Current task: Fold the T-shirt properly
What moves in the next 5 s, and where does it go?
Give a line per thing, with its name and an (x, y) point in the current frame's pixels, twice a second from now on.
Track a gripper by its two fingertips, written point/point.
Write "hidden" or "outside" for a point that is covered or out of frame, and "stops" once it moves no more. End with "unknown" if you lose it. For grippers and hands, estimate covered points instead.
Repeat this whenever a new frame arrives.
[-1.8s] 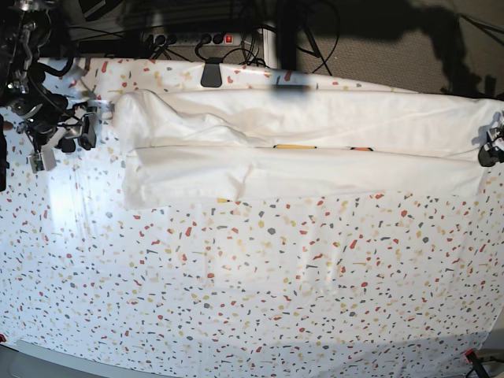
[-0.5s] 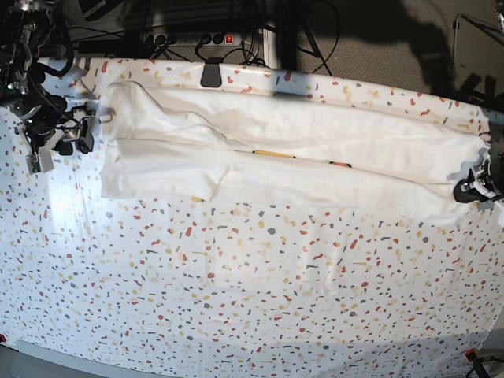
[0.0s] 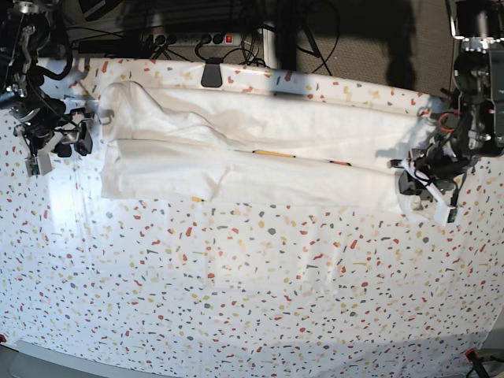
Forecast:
white T-shirt: (264, 150) (249, 149) (238, 148) (237, 148) (236, 147) (236, 147) (238, 147) (224, 146) (208, 147) (231, 154) (270, 155)
robot's left gripper: (406, 187)/(403, 187) (339, 184)/(335, 184) (287, 174)/(283, 173) (293, 181)/(271, 175) (340, 214)/(317, 206) (390, 220)/(367, 214) (390, 218)/(367, 212) (390, 218)/(367, 212) (396, 175)/(374, 167) (370, 156)/(349, 147) (365, 157)/(343, 147)
robot's right gripper: (93, 161)/(75, 165) (92, 162)/(75, 166) (92, 163)/(75, 167) (92, 165)/(74, 170) (100, 192)/(85, 193) (108, 168)/(95, 168) (146, 169)/(132, 170) (133, 168)/(132, 168) (102, 185)/(101, 185) (169, 207)/(167, 207) (289, 197)/(287, 198)

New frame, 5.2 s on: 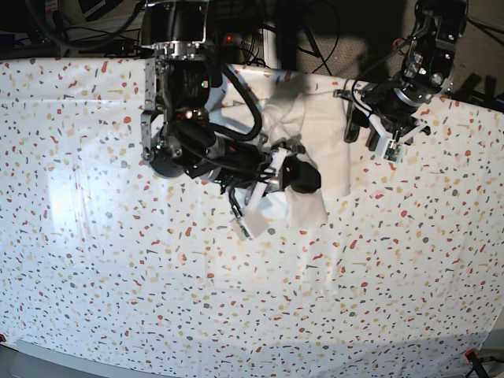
white T-shirt: (282, 155) (290, 156) (289, 153) (289, 147) (289, 147) (289, 147) (296, 152) (311, 153) (318, 154) (309, 161) (305, 166)
robot's left gripper: (366, 144)/(345, 135) (347, 141)/(328, 131) (350, 139)/(330, 129) (432, 174)/(410, 166) (327, 157)/(327, 156) (252, 116)/(251, 116) (336, 119)/(336, 119) (390, 151)/(390, 150) (382, 166)/(382, 166) (351, 205)/(351, 204) (347, 232)/(346, 232)
robot's right gripper: (318, 194)/(316, 195) (354, 184)/(352, 186) (393, 165)/(373, 189) (356, 228)/(334, 249) (278, 235)/(277, 235) (274, 230)/(273, 230) (269, 229)/(268, 230) (272, 198)/(271, 199) (273, 164)/(272, 164) (275, 148)/(275, 149) (269, 169)/(268, 170)

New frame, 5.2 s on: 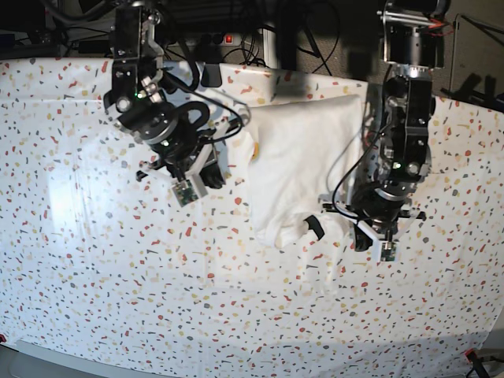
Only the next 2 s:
robot's left gripper: (356, 245)/(356, 245) (393, 157)/(392, 157) (415, 51)/(414, 51) outside outside
robot's right gripper: (239, 188)/(238, 189) (185, 125)/(184, 126) (177, 22)/(176, 23) outside outside

